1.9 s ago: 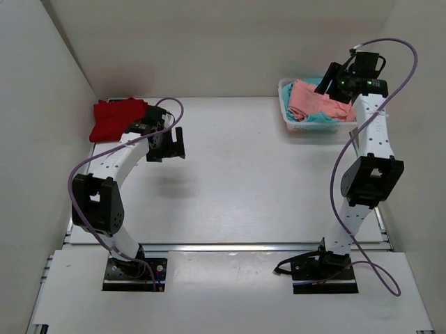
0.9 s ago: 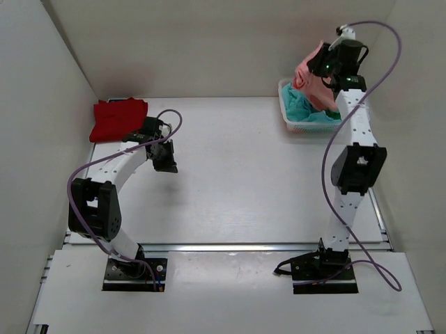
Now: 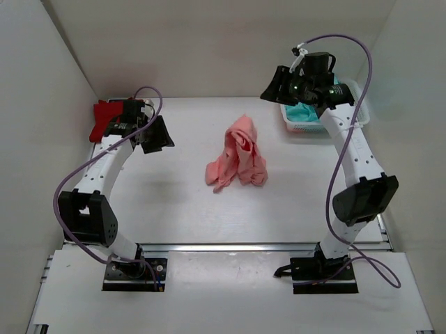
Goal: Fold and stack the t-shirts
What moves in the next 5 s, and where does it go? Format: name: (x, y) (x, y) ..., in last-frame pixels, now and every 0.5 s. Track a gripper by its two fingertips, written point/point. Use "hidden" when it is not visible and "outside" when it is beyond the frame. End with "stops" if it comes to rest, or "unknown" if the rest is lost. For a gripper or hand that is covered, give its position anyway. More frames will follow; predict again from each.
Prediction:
pink t-shirt: (238, 158) (237, 157) (236, 157) (249, 142) (242, 129) (231, 163) (228, 174) (228, 174) (228, 174) (236, 157) (233, 122)
robot's left gripper: (162, 148)/(173, 144) (197, 158)/(208, 153) (215, 166)/(215, 166) (163, 105)/(163, 105) (126, 72)/(126, 72) (141, 141)/(148, 133) (148, 186)/(160, 177) (142, 200)/(155, 191) (152, 196)/(152, 196) (159, 127)/(159, 127) (112, 73)/(112, 73)
robot's right gripper: (261, 97)/(272, 99) (254, 164)/(266, 163) (254, 171)/(256, 171) (304, 108)/(306, 109) (326, 100)/(329, 99) (286, 128)/(297, 129) (288, 180)/(303, 184) (281, 203)/(298, 208) (288, 212)/(291, 212) (292, 98)/(295, 99) (350, 78)/(353, 79)

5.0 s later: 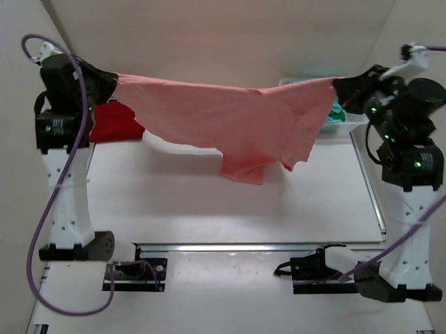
pink t-shirt: (231, 120) (246, 154) (241, 200) (216, 194) (210, 170) stops
robot's left gripper: (115, 74)/(115, 74) (82, 92)/(82, 92) (134, 122)/(134, 122) (150, 137)/(150, 137) (143, 132)/(149, 123) (124, 163)/(135, 151) (119, 205)/(135, 193) (124, 206)/(136, 198) (132, 207)/(136, 204) (124, 211)/(135, 202) (135, 206)/(135, 206)
robot's right gripper: (337, 80)/(340, 80) outside (338, 84)/(341, 84) (260, 118)/(262, 118) (255, 111)/(269, 113) (272, 144)/(288, 143) (279, 192)/(294, 195) (275, 206)/(289, 210) (259, 211)/(273, 215) (258, 212)/(268, 216) (266, 214)/(269, 215)

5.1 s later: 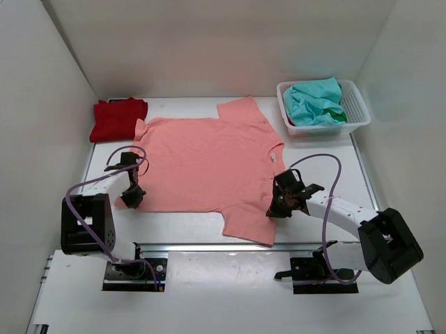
pink t-shirt: (210, 168) (211, 163) (213, 153) (213, 149) (213, 148) (216, 148) stops
robot's left gripper: (135, 206)/(135, 206) (137, 188)/(137, 188) (138, 177)/(138, 177) (141, 166)/(141, 166) (142, 159)/(142, 159) (137, 163)/(146, 158) (133, 173)/(144, 167) (132, 183)/(144, 178) (135, 188)/(135, 188) (130, 187)/(138, 184) (136, 184)/(142, 180)
robot's right gripper: (268, 213)/(270, 214) (278, 200)/(280, 201) (276, 171)/(277, 172) (272, 157)/(273, 158) (270, 152)/(272, 152) (275, 152)/(276, 152) (275, 152)/(277, 152) (276, 155)/(278, 155) (278, 159)/(280, 160) stops

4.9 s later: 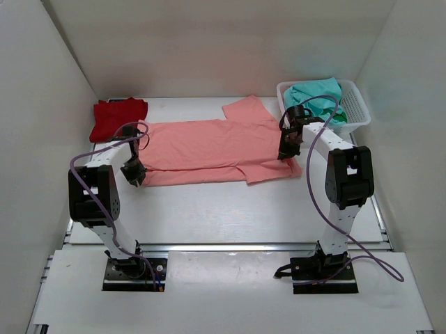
pink t-shirt: (218, 149) (218, 149) (218, 149) (218, 149) (219, 149) (222, 150) (223, 151) (222, 165) (221, 180) (221, 186) (222, 186)
robot's left gripper: (137, 185)/(139, 184) (139, 184)/(146, 180) (138, 186)/(140, 185) (133, 186)/(142, 182) (134, 184)/(134, 184) (127, 189)/(132, 187) (141, 176)/(147, 174) (151, 175)/(158, 172) (142, 199)/(152, 196) (137, 174)/(149, 168) (131, 158)/(143, 153)
robot's right gripper: (280, 158)/(282, 158) (279, 158)/(281, 158) (279, 158)/(281, 158) (279, 159)/(281, 159) (280, 160)/(282, 160) (283, 154)/(285, 155) (279, 146)/(287, 147) (275, 172)/(282, 173) (273, 205)/(279, 206) (273, 188)/(281, 189) (273, 146)/(281, 148)

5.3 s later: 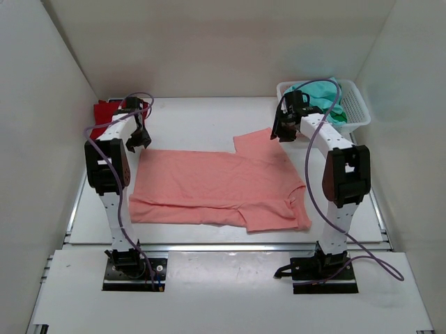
robot's left gripper: (134, 152)/(144, 148) (136, 154)/(148, 150) (146, 151)/(146, 151) stops

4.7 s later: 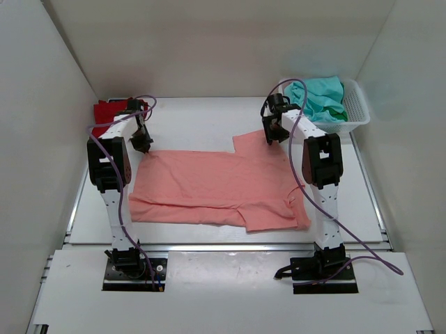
pink t-shirt: (222, 186) (222, 186) (222, 186) (221, 187) (220, 191) (220, 197) (220, 199) (220, 201) (220, 202) (220, 202) (217, 194)
robot's left gripper: (146, 152)/(146, 152) (146, 153)/(146, 153) (145, 154)/(145, 154) (142, 160)/(142, 160) (138, 160)/(138, 160) (136, 172)/(136, 172) (135, 183)/(135, 183) (132, 188)/(134, 187) (122, 189)/(138, 183) (149, 180)/(162, 178) (165, 196)/(175, 194)
robot's right gripper: (271, 144)/(280, 142) (273, 143)/(274, 143) (272, 138)/(274, 138) (276, 137)/(278, 137) (280, 155)/(282, 155) (285, 171)/(287, 171) (286, 182)/(288, 182) (287, 191)/(289, 190) (287, 200)/(289, 200) (287, 194)/(293, 195) (260, 174)/(264, 174)

